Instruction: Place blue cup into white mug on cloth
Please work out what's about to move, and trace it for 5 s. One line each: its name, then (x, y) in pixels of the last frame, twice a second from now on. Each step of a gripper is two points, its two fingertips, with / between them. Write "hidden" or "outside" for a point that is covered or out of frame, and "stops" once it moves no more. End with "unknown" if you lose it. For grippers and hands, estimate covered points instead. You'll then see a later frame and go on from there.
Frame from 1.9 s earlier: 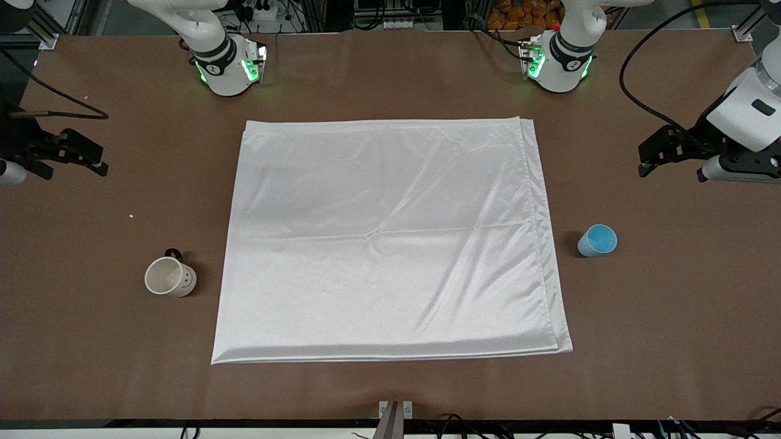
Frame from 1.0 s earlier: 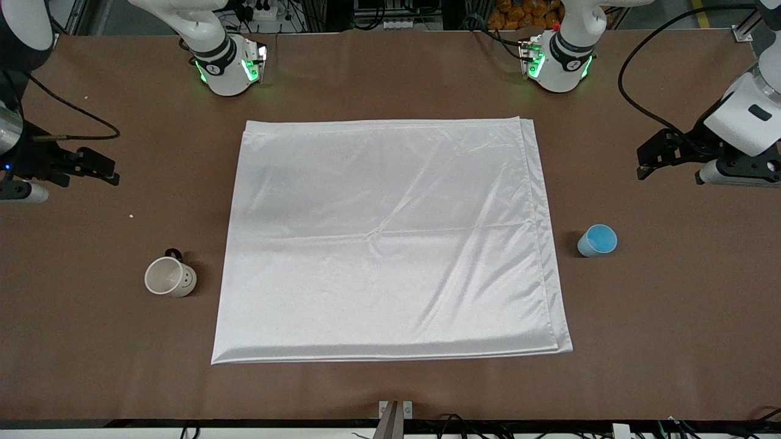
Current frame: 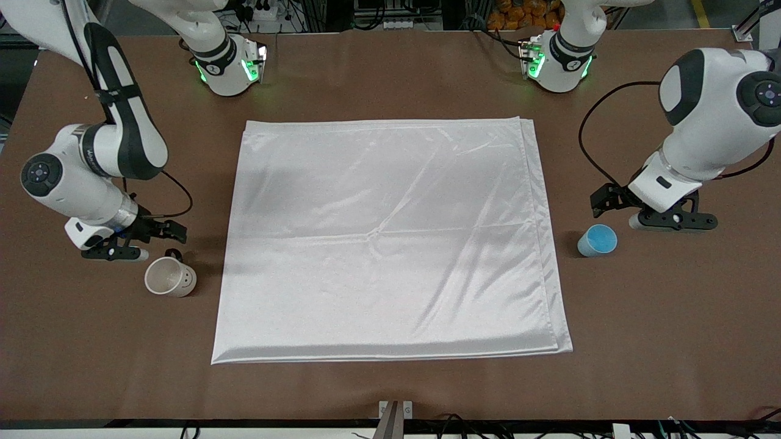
white mug: (171, 276) (171, 276) (172, 280) (176, 286) (219, 285) (303, 257) (340, 246) (364, 240) (373, 240) stops
blue cup: (597, 240) (597, 240) (596, 241) (595, 244) (594, 245) (594, 246) (601, 250) (609, 254) (625, 252) (612, 244) (541, 235)
robot's left gripper: (596, 215)/(639, 217) (587, 228)/(625, 229) (575, 238)/(610, 239) (568, 244)/(602, 244) (569, 245)/(599, 245) (578, 246)/(589, 246) (586, 248)/(587, 248) (597, 253)/(599, 253) (618, 249)/(620, 249) (604, 239)/(606, 239) (523, 228)/(525, 228)
robot's right gripper: (148, 239)/(182, 240) (160, 253)/(191, 254) (168, 260)/(180, 260) (169, 266)/(176, 266) (208, 264)/(216, 263) (305, 230)/(312, 229) (345, 218)/(352, 217) (363, 218)/(370, 217) (357, 218)/(378, 217) (300, 193)/(340, 196) (213, 182)/(258, 185)

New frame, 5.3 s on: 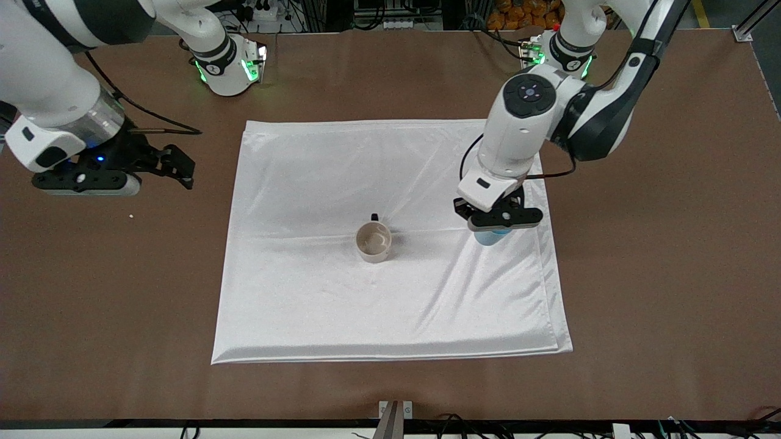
blue cup: (492, 230) (431, 223) (393, 213) (384, 225) (373, 238) stops
robot's left gripper: (477, 226)/(478, 226) (418, 221)/(419, 220) (379, 211)/(381, 211) (372, 226)/(374, 226) (357, 237)/(358, 236) (360, 239)/(362, 238) (355, 236)/(371, 231) (371, 226)/(406, 213) (431, 185)/(473, 179) (539, 133)/(587, 135) (609, 126)/(663, 130)
robot's right gripper: (141, 185)/(189, 185) (91, 193)/(140, 191) (69, 198)/(118, 197) (71, 198)/(119, 197) (72, 198)/(121, 197) (75, 198)/(123, 196) (75, 198)/(123, 196) (75, 195)/(124, 194) (72, 186)/(122, 184) (78, 174)/(126, 172) (78, 172)/(126, 170)

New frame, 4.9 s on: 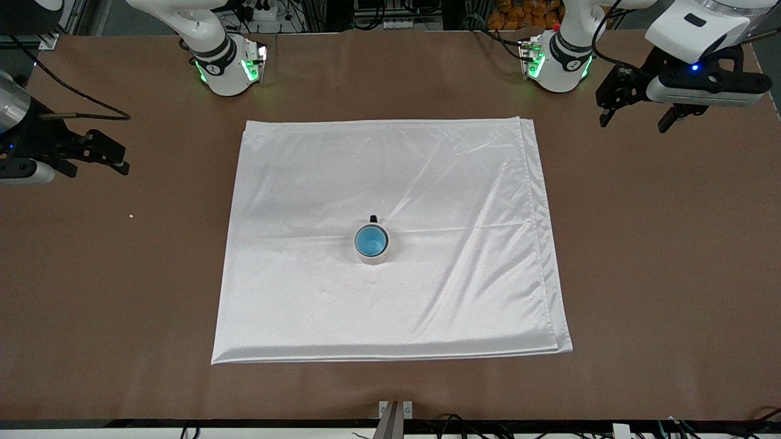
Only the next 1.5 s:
robot's left gripper: (603, 125)/(656, 130) (618, 146)/(673, 150) (617, 148)/(672, 153) (614, 153)/(668, 158)

